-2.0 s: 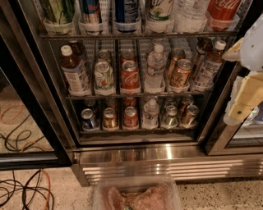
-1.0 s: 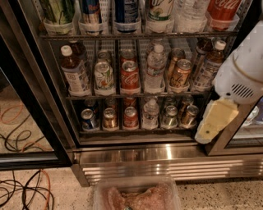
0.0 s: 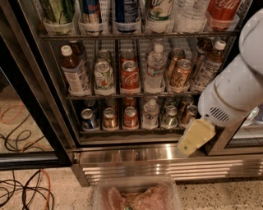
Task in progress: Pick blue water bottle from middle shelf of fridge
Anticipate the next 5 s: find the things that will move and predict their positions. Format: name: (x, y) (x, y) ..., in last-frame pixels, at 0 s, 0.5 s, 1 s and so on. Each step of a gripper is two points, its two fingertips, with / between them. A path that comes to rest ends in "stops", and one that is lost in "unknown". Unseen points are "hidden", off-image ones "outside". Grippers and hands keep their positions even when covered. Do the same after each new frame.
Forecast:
robot gripper: (181, 153)/(202, 101) (162, 156)/(188, 108) (144, 159)/(173, 115) (124, 161)/(157, 120) (103, 159)/(135, 122) (97, 153)/(127, 119) (97, 147)/(125, 116) (91, 142)/(119, 119) (84, 131)/(114, 116) (79, 126)/(110, 112) (74, 121)/(106, 107)

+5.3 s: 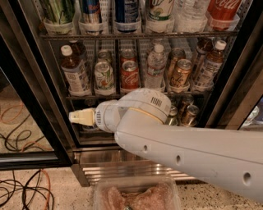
robot gripper: (71, 117)/(103, 105) (62, 116)/(95, 103) (58, 111)/(91, 98) (54, 104)/(87, 91) (46, 103)/(80, 90) (44, 104)/(78, 90) (48, 101)/(81, 87) (52, 99)/(82, 86) (57, 95)/(85, 82) (61, 91)/(89, 79) (61, 87)/(90, 77)

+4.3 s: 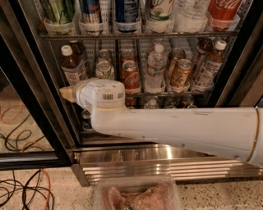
robot gripper: (61, 92)/(88, 80) (61, 88)/(90, 78) (62, 86)/(90, 76) (62, 83)/(90, 74) (64, 81)/(89, 73) (67, 80)/(89, 73) (67, 80)/(89, 73) (66, 80)/(89, 73) (65, 80)/(88, 72) stops

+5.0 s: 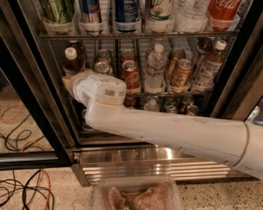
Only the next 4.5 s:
tea bottle with pale blue label: (76, 73) (76, 70) (76, 67) (76, 65) (76, 67) (76, 71) (78, 79) (82, 86) (89, 94) (95, 103)
tea bottle with pale blue label: (80, 61) (80, 61) (80, 62) (80, 62) (80, 63) (78, 66) (75, 71) stops
robot gripper: (63, 80)/(88, 72) (63, 78)/(88, 70) (64, 76)/(88, 68) (63, 75)/(88, 68) (63, 77)/(88, 70) (63, 82)/(88, 75) (63, 91)/(90, 84) (67, 98)/(94, 90) (73, 107)/(101, 100) (79, 116)/(109, 109)

